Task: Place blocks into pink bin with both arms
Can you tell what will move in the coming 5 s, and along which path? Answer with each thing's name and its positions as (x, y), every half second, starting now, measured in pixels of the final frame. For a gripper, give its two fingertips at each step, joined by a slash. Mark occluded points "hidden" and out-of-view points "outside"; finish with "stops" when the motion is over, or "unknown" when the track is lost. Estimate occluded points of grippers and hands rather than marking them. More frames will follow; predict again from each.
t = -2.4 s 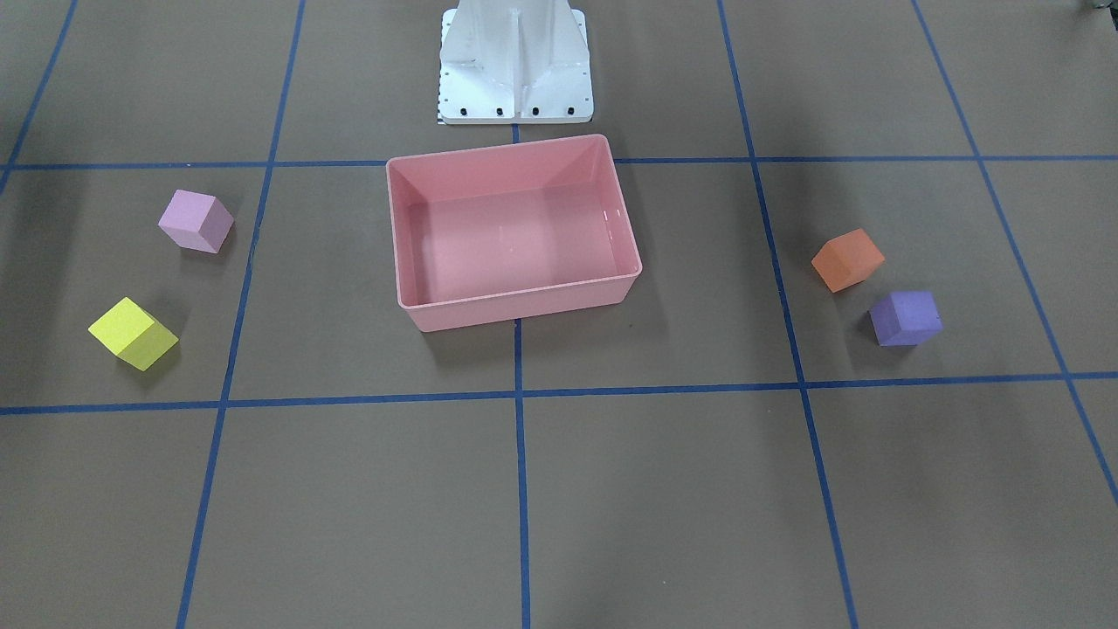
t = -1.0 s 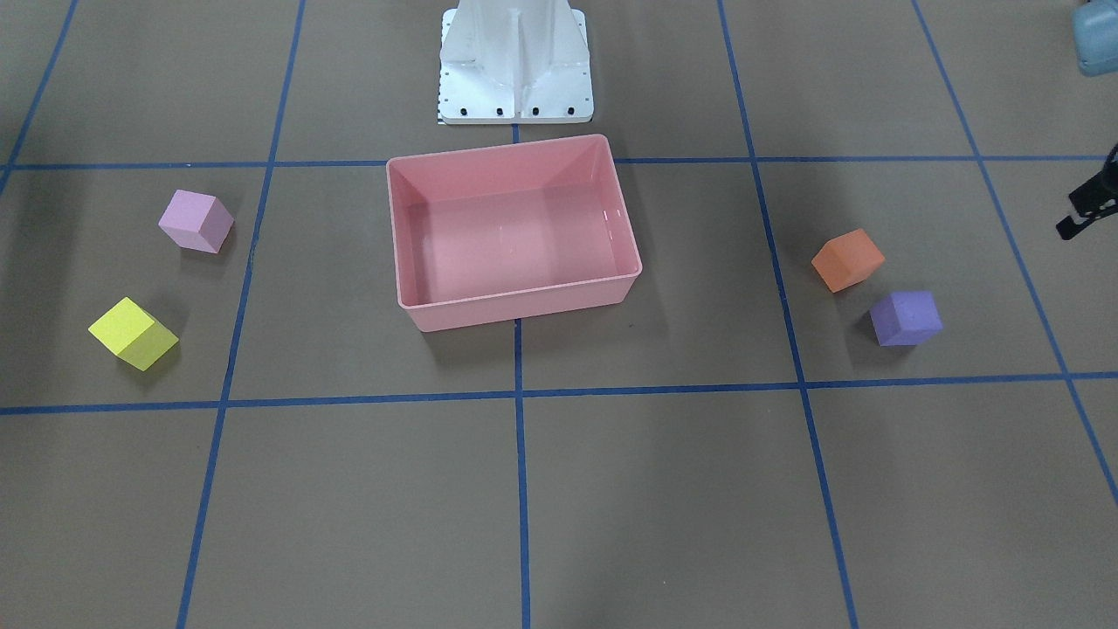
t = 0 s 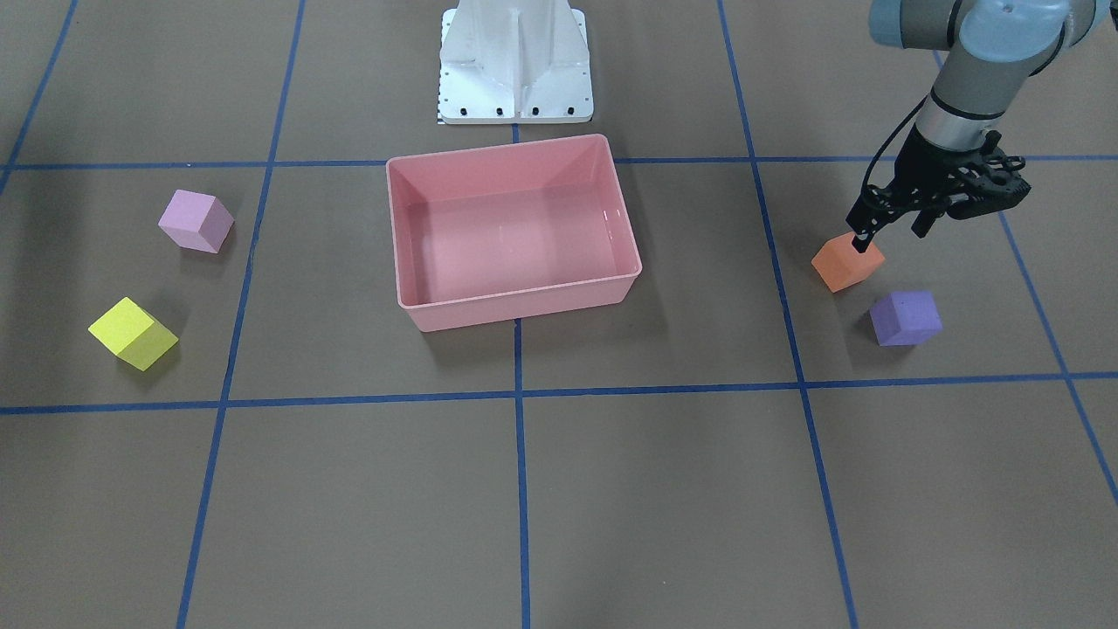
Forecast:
orange block: (847, 260) (847, 260) (847, 260) (847, 260) (845, 263) (844, 266) (830, 266) (737, 241) (644, 216) (555, 192) (549, 195)
robot's left gripper: (914, 237)/(858, 250) (898, 232)/(846, 245) (884, 244)/(833, 258) (873, 255)/(823, 270) (852, 255)/(818, 263) (869, 250)/(835, 259) (851, 266)/(815, 277) (775, 257)/(735, 272) (645, 209)/(604, 224) (572, 187)/(531, 202) (565, 189)/(524, 204)
robot's right gripper: outside outside outside outside outside outside outside (71, 269)/(4, 274) (142, 250)/(83, 249) (196, 227)/(138, 222) (219, 221)/(160, 216)

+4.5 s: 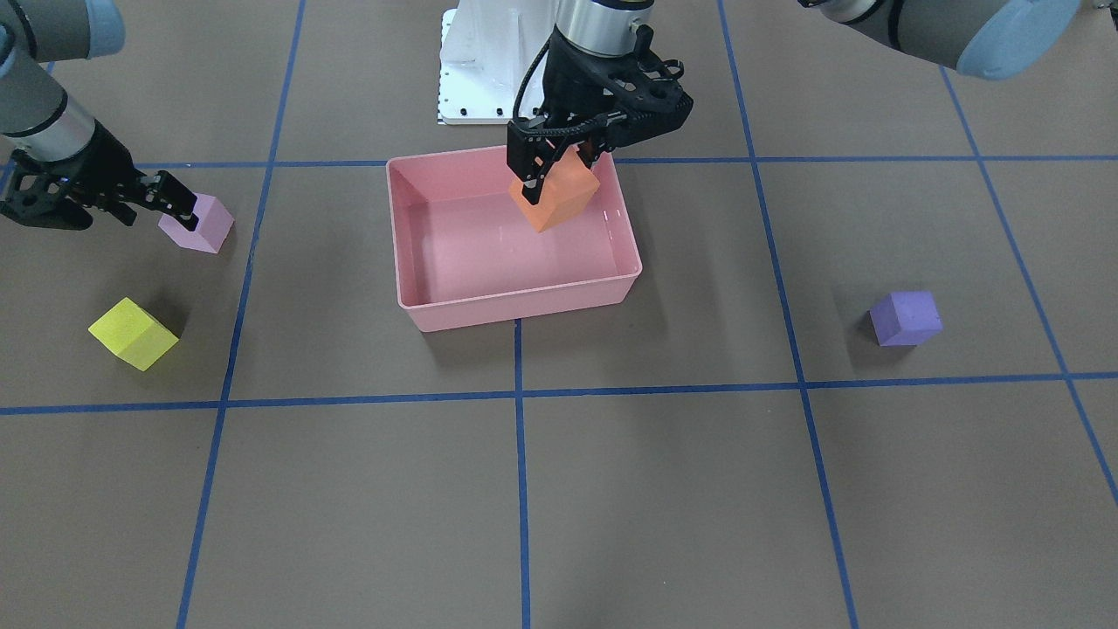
orange block: (556, 192) (549, 195) (534, 206) (500, 232) (466, 259) stops
light pink block: (196, 222) (196, 222) (195, 222) (195, 222) (194, 222) (185, 212) (254, 197) (358, 182) (448, 174) (481, 202) (514, 231)
robot's left gripper: (573, 187)/(532, 202) (565, 188)/(524, 204) (562, 195)/(521, 210) (529, 209)/(489, 225) (530, 199)/(468, 219) (603, 186)/(534, 202) (767, 225)/(693, 236) (900, 260)/(825, 264) (966, 289)/(893, 289) (1001, 327)/(931, 326) (998, 341)/(934, 345)
robot's right gripper: (193, 228)/(136, 223) (218, 221)/(160, 216) (223, 221)/(164, 215) (225, 222)/(169, 216) (217, 223)/(180, 220) (205, 210)/(169, 209) (246, 203)/(211, 208) (382, 175)/(339, 182) (479, 164)/(437, 172) (527, 170)/(486, 177) (531, 174)/(489, 180)

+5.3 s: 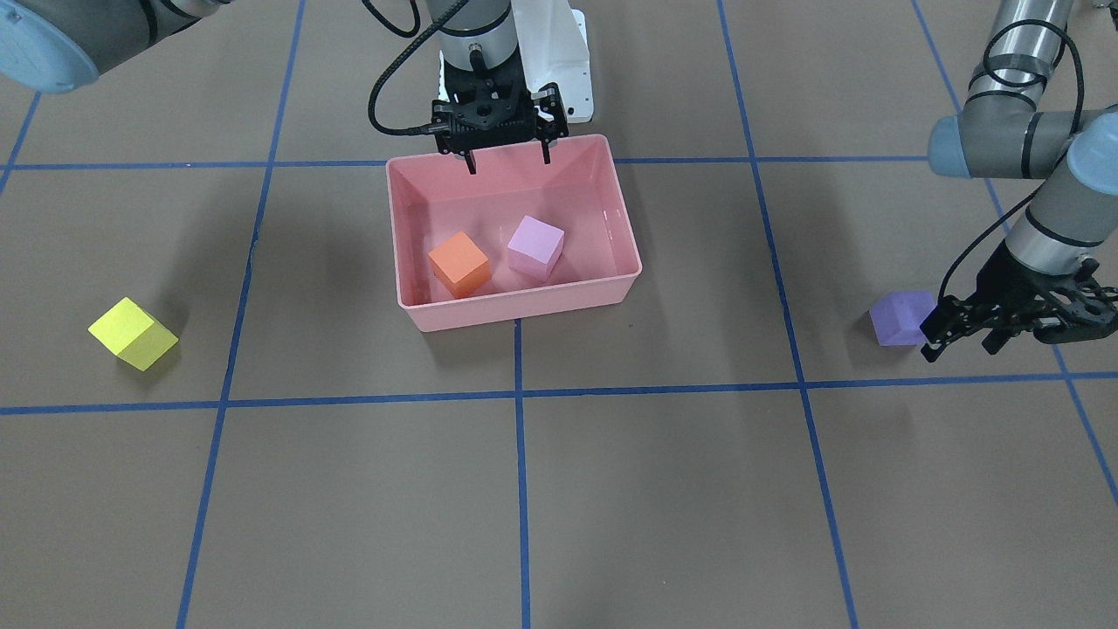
purple block: (905, 318) (905, 318) (905, 318) (908, 318) (906, 315) (893, 306) (815, 267) (734, 227) (640, 189) (579, 167) (551, 160)
robot's left gripper: (983, 351)/(925, 357) (958, 341)/(902, 345) (949, 323)/(892, 325) (943, 317)/(888, 317) (926, 319)/(891, 319) (911, 307)/(877, 306) (873, 266)/(835, 266) (780, 230)/(737, 234) (651, 183)/(609, 187) (592, 164)/(551, 168) (570, 158)/(529, 161)
robot's right gripper: (545, 164)/(477, 174) (532, 158)/(461, 166) (475, 189)/(398, 192) (344, 226)/(259, 230) (246, 244)/(155, 251) (172, 251)/(77, 261) (115, 254)/(22, 270) (108, 284)/(23, 310) (111, 293)/(37, 329) (118, 292)/(53, 336) (146, 296)/(88, 340)

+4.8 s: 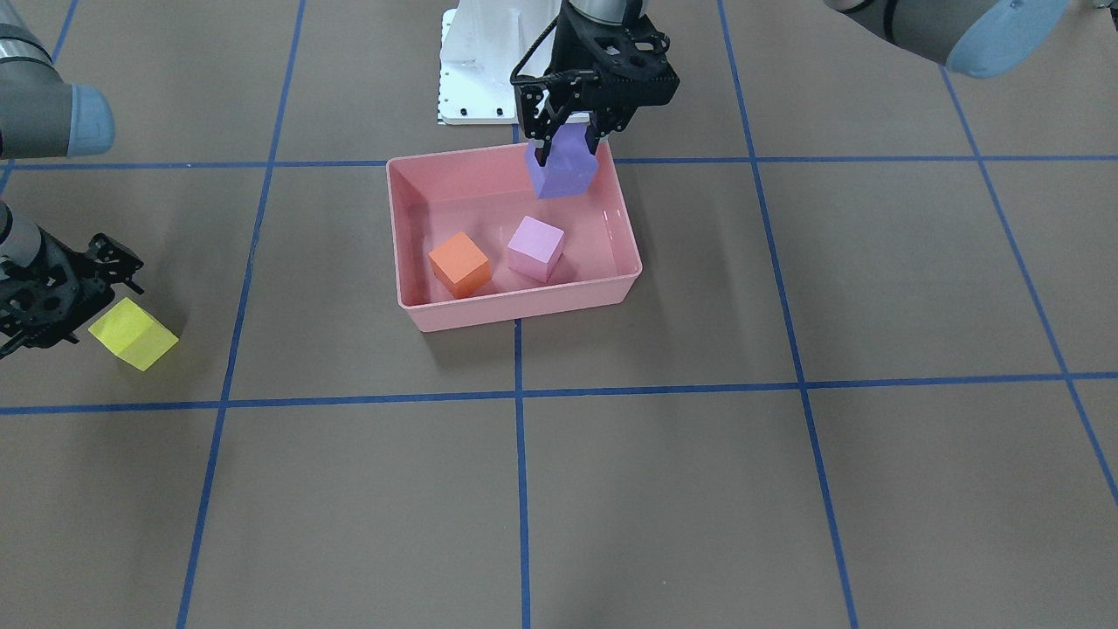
purple block: (561, 161) (541, 158) (517, 168) (491, 186) (465, 205) (452, 213) stops
yellow block: (133, 334) (133, 334) (139, 330) (148, 324) (158, 317) (236, 296) (350, 261) (428, 225) (493, 199) (494, 217) (496, 235)
robot's left gripper: (582, 161)/(542, 164) (560, 157)/(519, 161) (549, 153)/(508, 156) (559, 145)/(491, 148) (565, 150)/(495, 153) (645, 202)/(573, 206) (783, 251)/(708, 255) (910, 267)/(829, 270) (992, 267)/(908, 268) (1086, 272)/(995, 266) outside/(1042, 270)
robot's right gripper: (136, 292)/(76, 336) (149, 303)/(91, 347) (150, 308)/(93, 351) (155, 311)/(102, 350) (156, 310)/(118, 335) (242, 286)/(201, 302) (399, 246)/(358, 252) (493, 210)/(454, 215) (514, 189)/(476, 195) (513, 170)/(454, 178) (432, 191)/(362, 195)

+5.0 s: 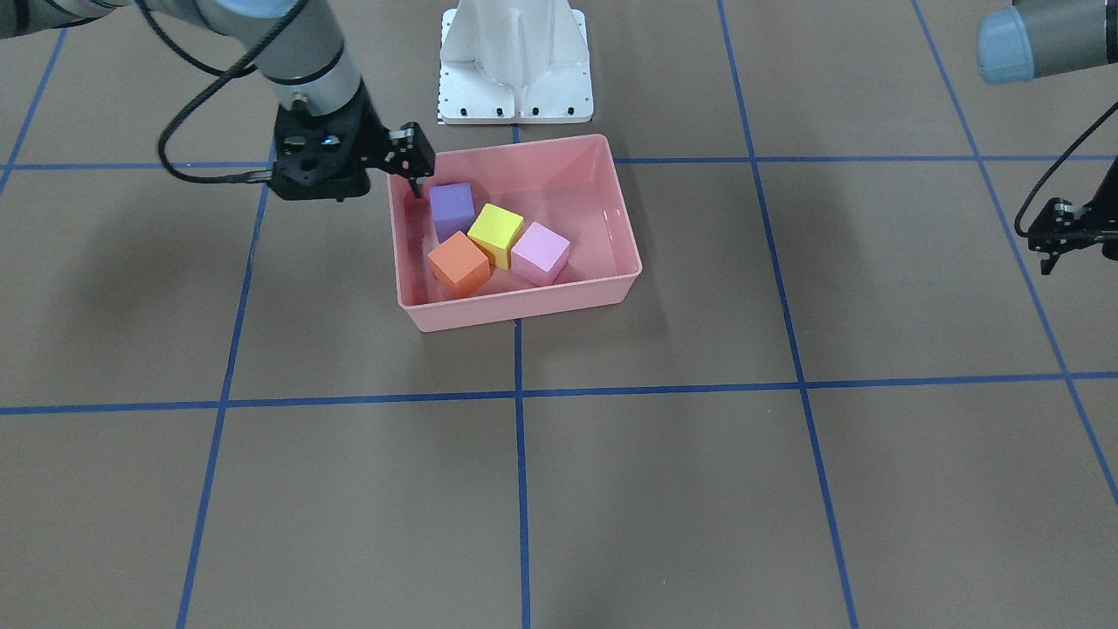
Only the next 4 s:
robot's left gripper: outside/(1045, 271) outside/(1063, 271) outside outside stops
robot's right gripper: (419, 195)/(348, 199) (162, 247)/(76, 262) outside outside outside outside outside outside outside

